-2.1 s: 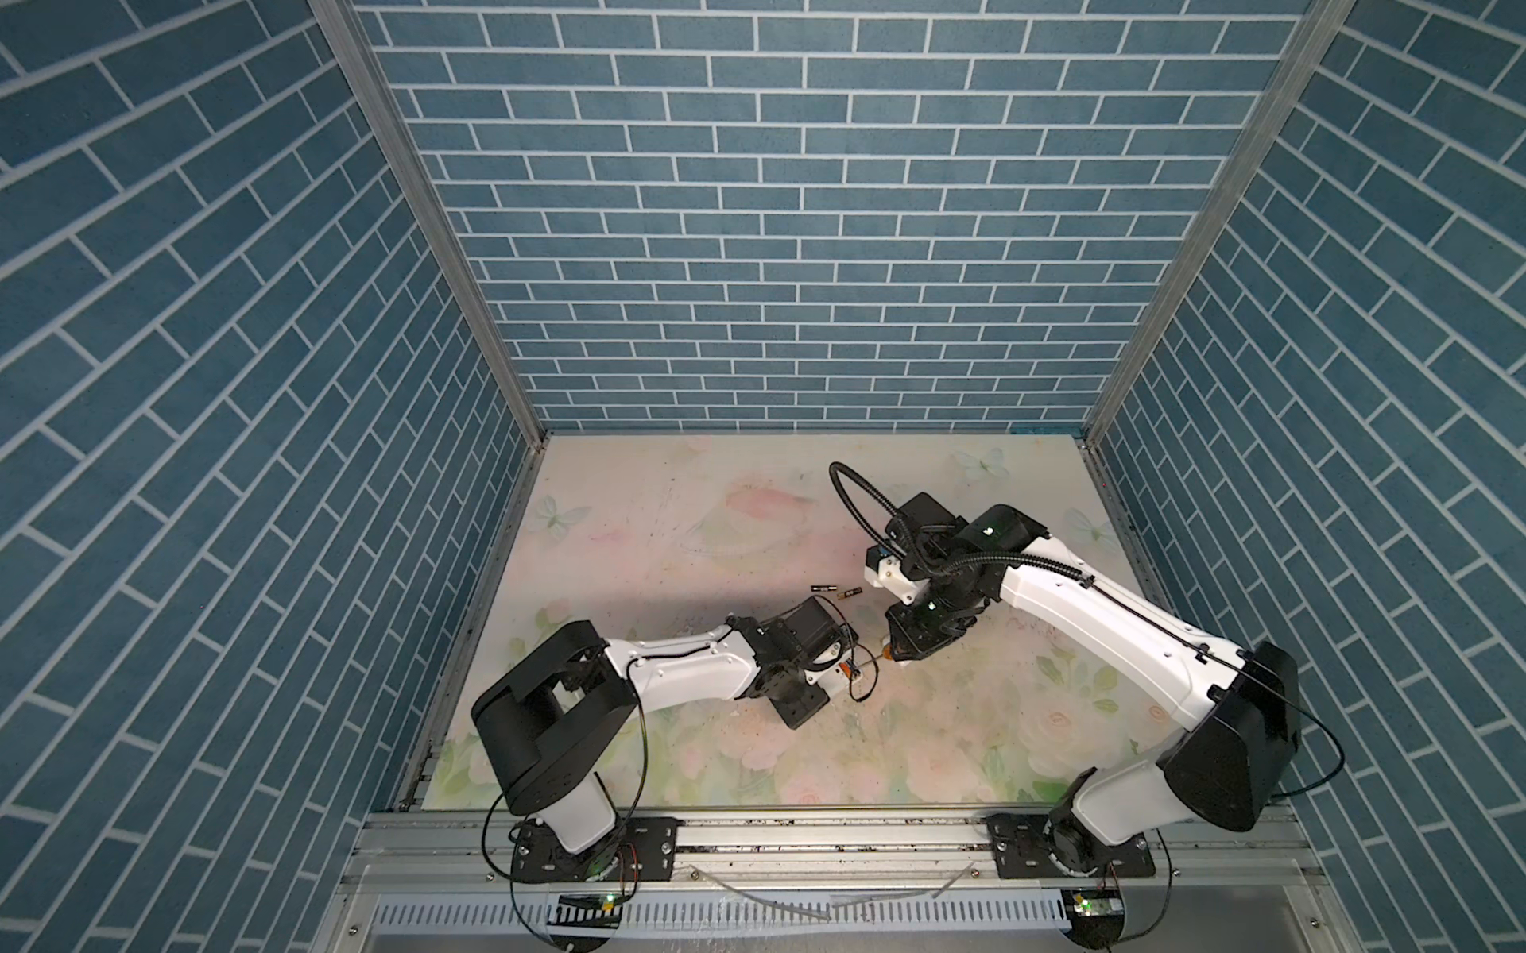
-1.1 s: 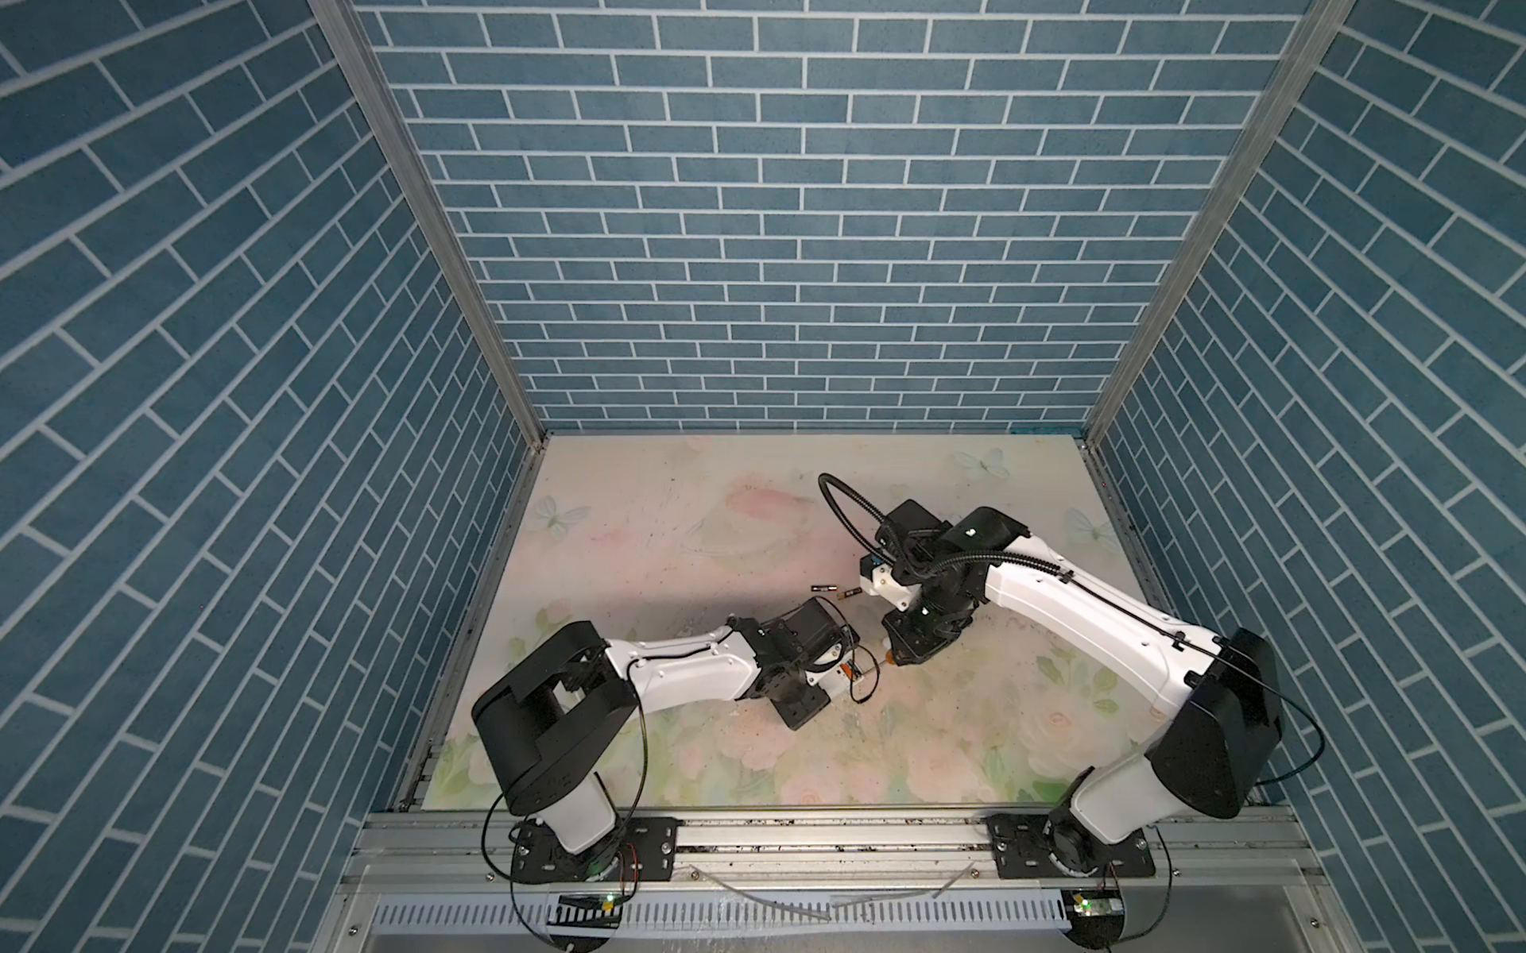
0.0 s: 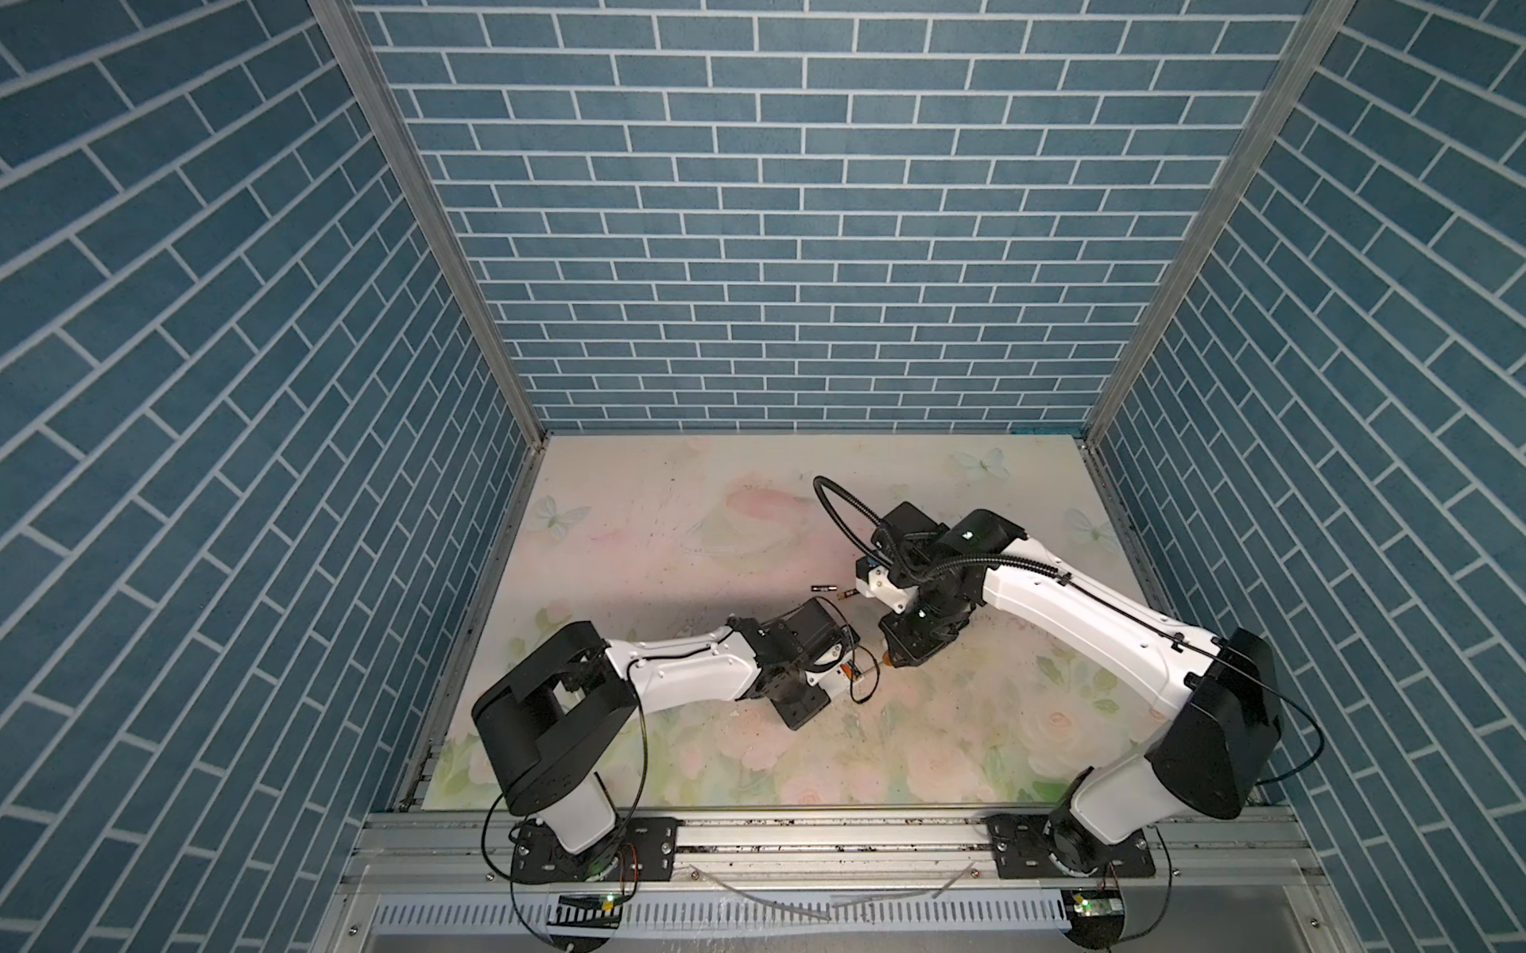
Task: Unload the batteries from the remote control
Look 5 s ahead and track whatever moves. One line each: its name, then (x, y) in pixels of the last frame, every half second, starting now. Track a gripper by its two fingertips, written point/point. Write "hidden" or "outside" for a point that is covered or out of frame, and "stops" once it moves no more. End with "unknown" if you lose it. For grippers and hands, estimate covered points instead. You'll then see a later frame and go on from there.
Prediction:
orange and black screwdriver: (894, 655) (899, 662) (901, 667) (901, 666) (900, 662) (896, 654) (897, 642) (904, 628) stops
robot's right gripper: (894, 663)/(906, 655) (898, 671)/(910, 663) (899, 674)/(910, 666) (897, 671)/(908, 664) (893, 668)/(905, 660) (893, 665)/(904, 657) (889, 647)/(901, 638) (898, 635)/(910, 627) (920, 616)/(933, 612) (913, 610)/(927, 613) (909, 614)/(922, 622)

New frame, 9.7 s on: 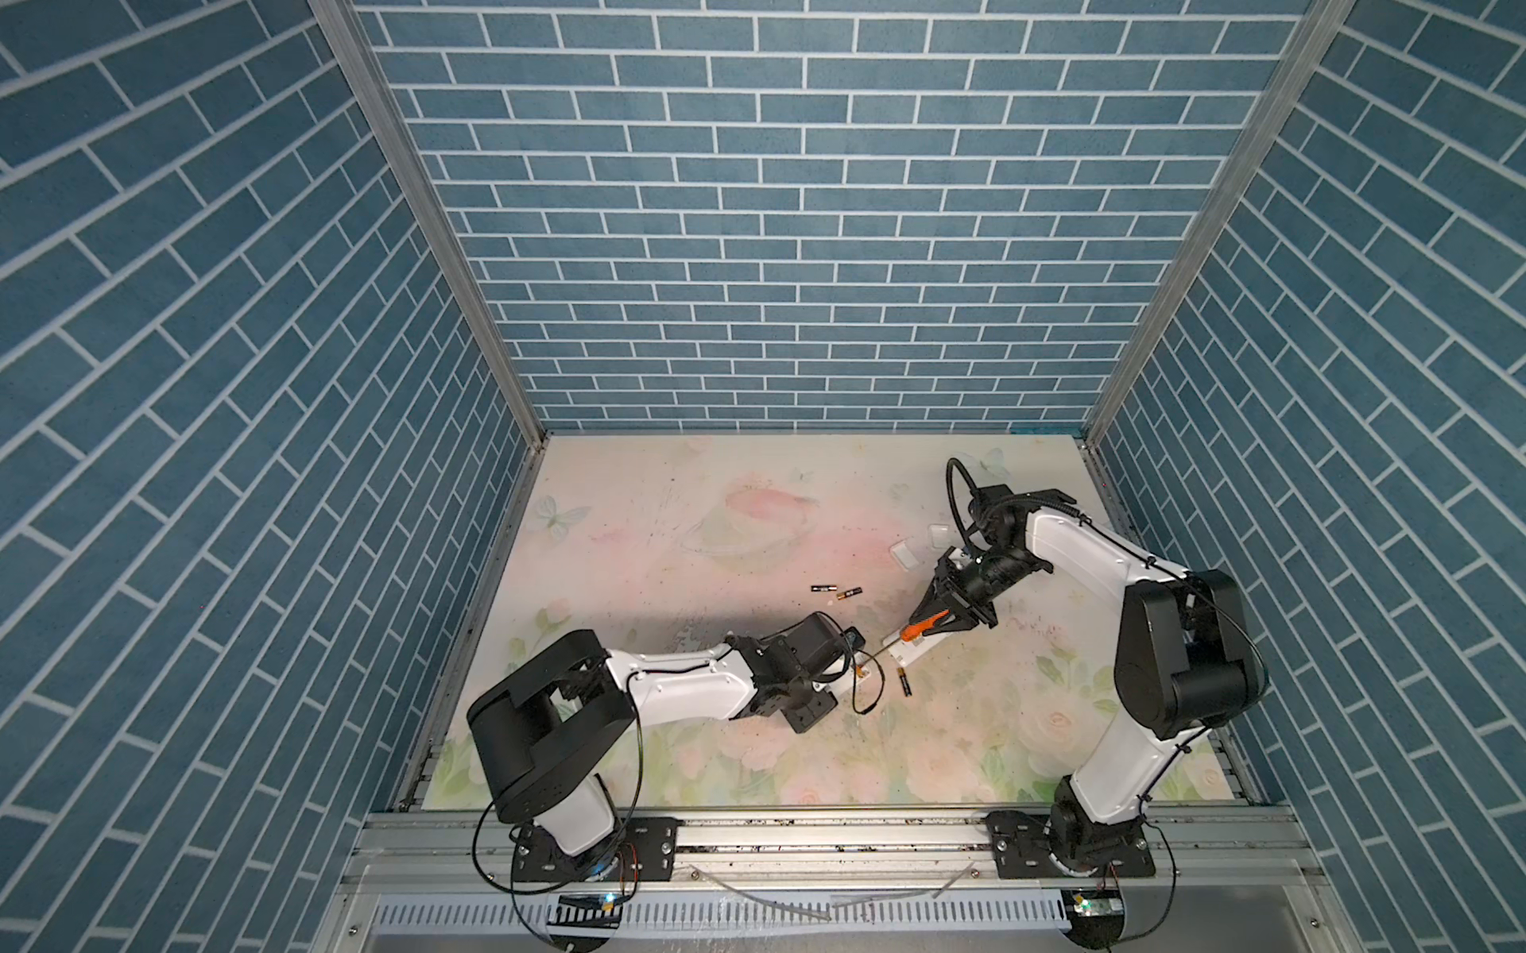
orange and black screwdriver: (916, 629) (913, 629) (913, 629) (916, 633) (921, 625) (941, 592) (970, 564) (1001, 538) hidden hidden hidden
orange battery: (858, 669) (858, 669) (858, 669) (892, 752) (923, 760) stops
robot's left gripper: (806, 681)/(826, 708) (806, 681)/(826, 709) (808, 680)/(828, 708) (810, 680)/(830, 707) (810, 680)/(831, 706) (800, 673)/(833, 707) (777, 636)/(820, 662) (751, 607)/(797, 624) stops
robot's right gripper: (910, 624)/(921, 634) (908, 625)/(919, 633) (909, 626)/(921, 634) (912, 630)/(924, 638) (916, 618)/(928, 626) (948, 578)/(958, 586) (977, 556)/(986, 566) (1007, 537)/(1012, 547) (1032, 532)/(1040, 541) (1024, 538)/(1036, 544) (1015, 541)/(1027, 547)

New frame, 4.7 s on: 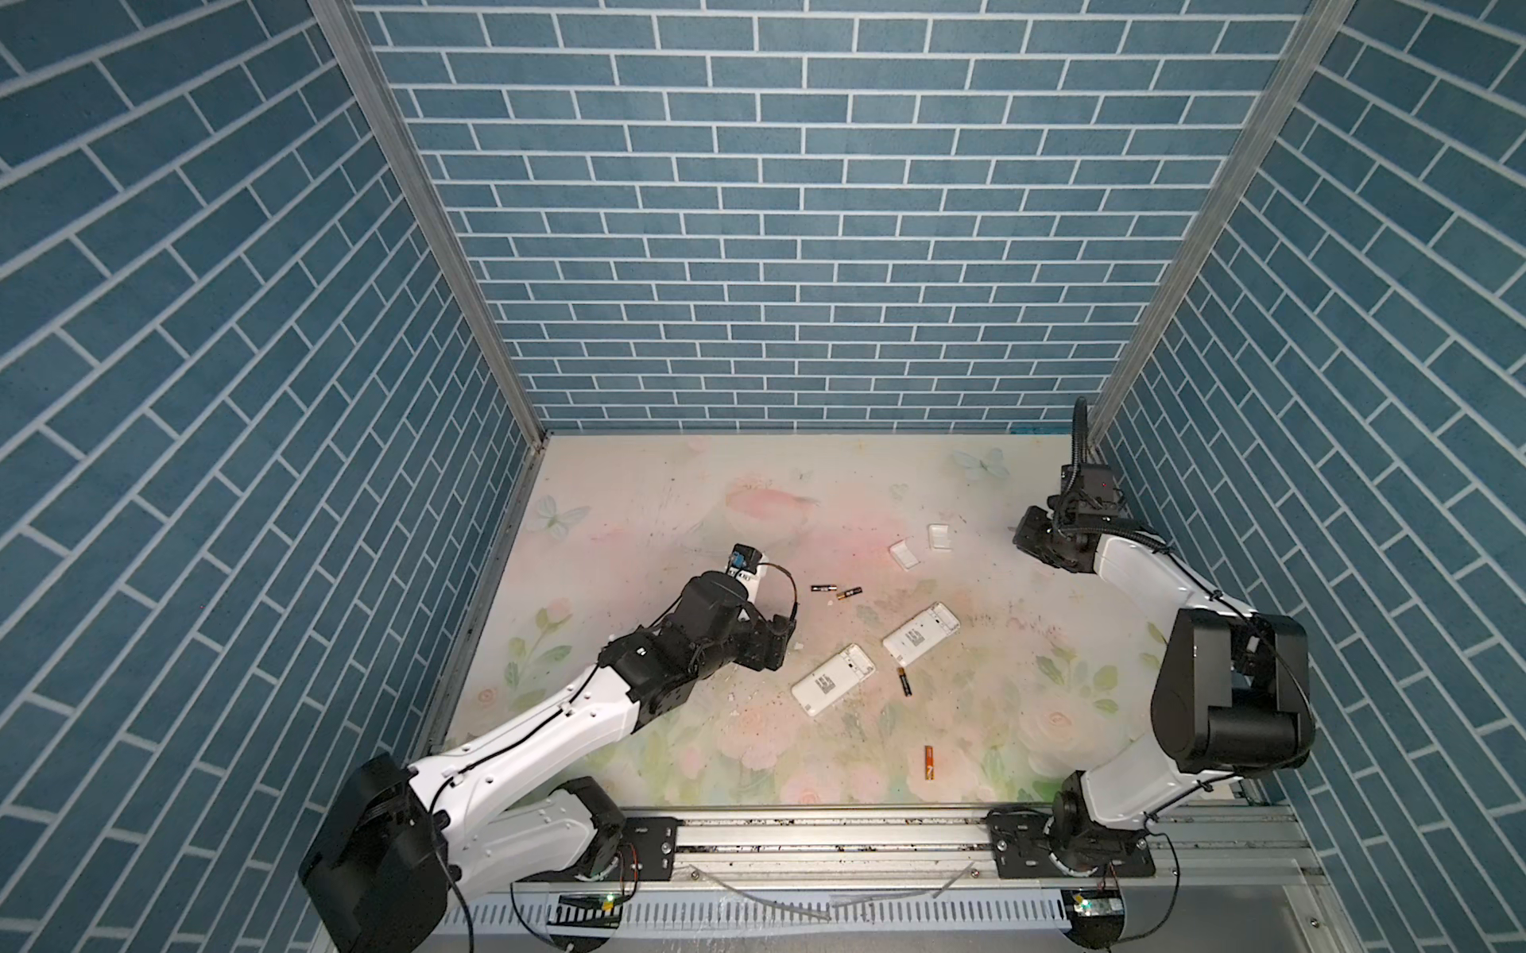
robot's left gripper: (747, 609)/(794, 624) (744, 611)/(791, 626) (741, 616)/(788, 632) (738, 615)/(785, 630) (735, 618)/(782, 634) (731, 616)/(783, 632) (677, 578)/(737, 579) (586, 580)/(649, 563) (558, 586)/(623, 571) (552, 583)/(615, 567) (574, 580)/(634, 570)
robot's right gripper: (1019, 538)/(1031, 544) (1014, 542)/(1026, 547) (1010, 547)/(1022, 553) (1006, 552)/(1018, 557) (989, 616)/(1006, 624) (983, 617)/(1010, 629) (980, 589)/(1035, 612) (1006, 558)/(1066, 580) stops

